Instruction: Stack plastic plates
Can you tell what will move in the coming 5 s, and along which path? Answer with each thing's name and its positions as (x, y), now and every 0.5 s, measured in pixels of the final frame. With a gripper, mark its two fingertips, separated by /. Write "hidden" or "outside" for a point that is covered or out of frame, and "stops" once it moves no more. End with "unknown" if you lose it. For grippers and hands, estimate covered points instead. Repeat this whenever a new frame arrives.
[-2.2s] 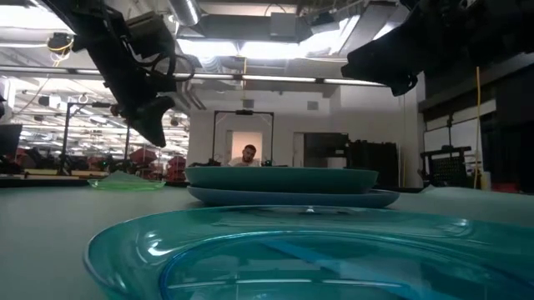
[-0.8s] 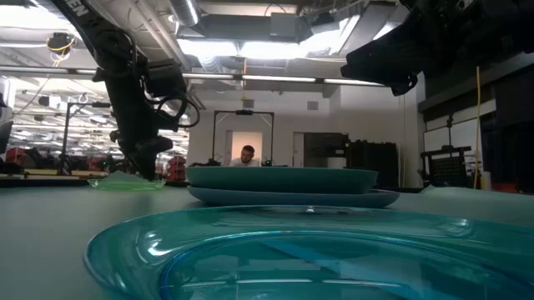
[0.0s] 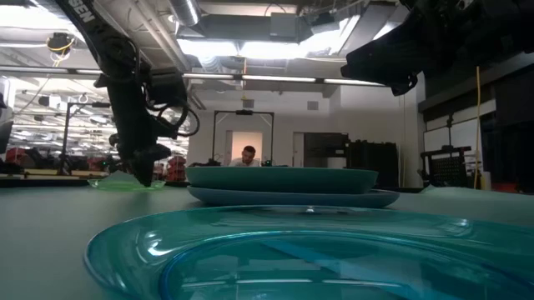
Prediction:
translucent green plate: (127, 184) (124, 184) (125, 184) (125, 183) (129, 182) (152, 170) (196, 155) (245, 159) (294, 163) hidden hidden
robot's left gripper: (146, 181)/(150, 183) (142, 180)/(145, 183) (139, 180)/(142, 183) (140, 181)/(140, 182) (147, 180)/(147, 180) (167, 159)/(167, 159) (205, 114)/(205, 114) (261, 96)/(261, 96) (293, 157)/(293, 157) (294, 167)/(296, 169) (267, 136)/(267, 139)
robot's right gripper: (349, 55)/(344, 67) (349, 55)/(344, 66) (349, 51)/(344, 63) (348, 50)/(343, 63) (347, 58)/(343, 70) (350, 63)/(344, 75) (367, 75)/(355, 88) (389, 109)/(374, 120) (392, 111)/(377, 122) (390, 118)/(375, 127) (386, 119)/(372, 126)

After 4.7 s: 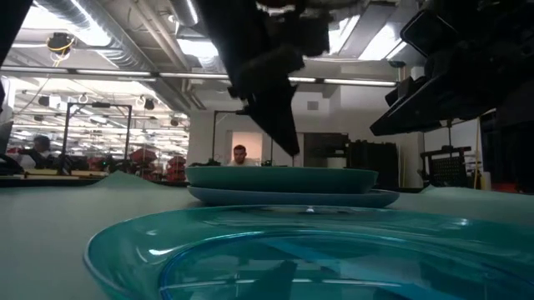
robot's left gripper: (292, 150)/(295, 153) (239, 121)/(238, 122) (158, 112)/(156, 108) (163, 123)/(163, 114) (51, 125)/(35, 111) outside outside outside outside outside outside
robot's right gripper: (390, 119)/(375, 126) (386, 118)/(372, 126) (383, 117)/(370, 124) (378, 105)/(366, 114) (376, 106)/(364, 114) (376, 107)/(364, 114) (371, 108)/(360, 114) (368, 108)/(359, 114) (364, 106)/(357, 113) stops

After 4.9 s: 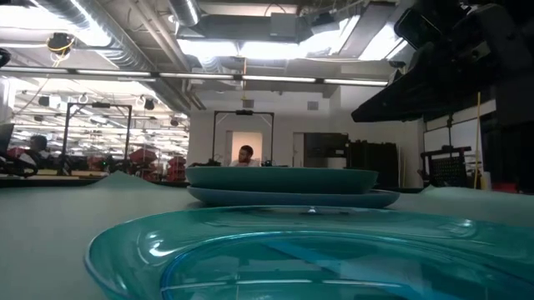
translucent green plate: hidden hidden (4, 62) (107, 55) (189, 78) (247, 115) (271, 143) (276, 156) (277, 163) hidden hidden
robot's left gripper: outside outside outside (100, 88)/(100, 88) (158, 114)/(158, 114) (205, 123)/(205, 123) (233, 142)/(233, 142) (239, 151)/(239, 151) (238, 165)/(238, 165) (237, 161)/(244, 157) (236, 101)/(241, 94)
robot's right gripper: (362, 106)/(355, 112) (363, 108)/(356, 114) (376, 109)/(364, 116) (423, 115)/(402, 117) (433, 127)/(412, 122) (428, 116)/(408, 111) (432, 112)/(411, 108) stops

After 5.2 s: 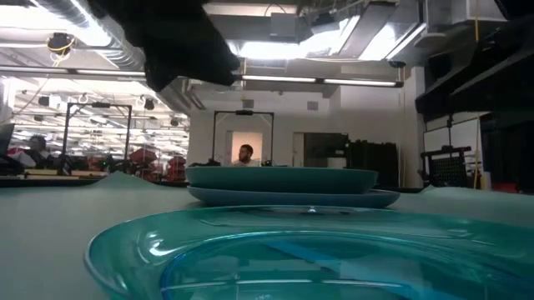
translucent blue plate: (327, 265) (327, 265) (327, 265) (312, 264) (314, 260) (332, 251) (323, 179) (305, 142) (287, 147) (270, 152) (268, 161)
robot's left gripper: (234, 84)/(238, 73) (264, 68)/(267, 18) (246, 52)/outside (274, 160)/(289, 132) (285, 173)/(302, 160) (294, 197)/(312, 189) outside outside outside (177, 85)/(174, 79) (178, 92)/(175, 87)
robot's right gripper: (456, 99)/(425, 102) outside outside outside outside/(493, 234) outside (498, 254)/(496, 253) (400, 42)/(400, 42) (297, 80)/(297, 80) (278, 127)/(278, 127) (280, 149)/(280, 149)

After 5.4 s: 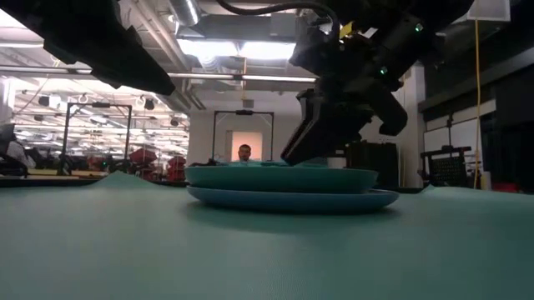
translucent blue plate: hidden hidden hidden hidden hidden hidden hidden (291, 166) (286, 153) (278, 147) (280, 161)
robot's left gripper: (174, 92)/(170, 85) (175, 98)/(169, 93) (196, 125)/(193, 127) (185, 132)/(183, 133) (181, 136)/(179, 136) stops
robot's right gripper: (288, 154)/(284, 152) (313, 98)/(307, 99) (310, 121)/(312, 121) (316, 158)/(323, 160) (305, 171)/(312, 176) (297, 178)/(305, 183) (303, 185)/(305, 186) (305, 174)/(305, 174) (306, 134)/(307, 134) (296, 129)/(296, 129) (291, 152)/(291, 152)

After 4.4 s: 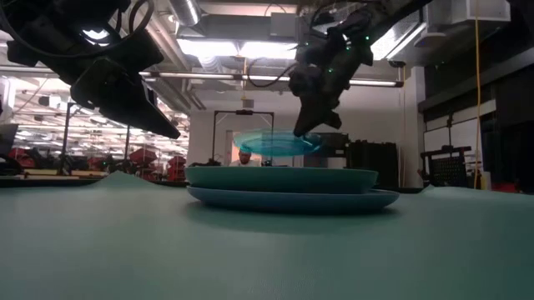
translucent blue plate: (277, 143) (280, 161) hidden hidden hidden hidden hidden hidden hidden hidden hidden
robot's left gripper: (180, 136)/(178, 135) (181, 135)/(179, 135) (184, 131)/(183, 130) (192, 118)/(190, 117) (198, 93)/(195, 89) (185, 93)/(182, 89) (169, 90)/(166, 86) (158, 94)/(155, 89) (155, 100)/(152, 96) (155, 102)/(152, 97) (146, 101)/(143, 97)
robot's right gripper: (296, 128)/(296, 128) (291, 147)/(291, 147) (286, 149)/(288, 152) (296, 106)/(297, 112) (316, 87)/(317, 95) (336, 65)/(336, 74) (356, 64)/(355, 72) (374, 62)/(373, 72) (376, 79)/(374, 84) (391, 90)/(391, 90) (408, 91)/(408, 91)

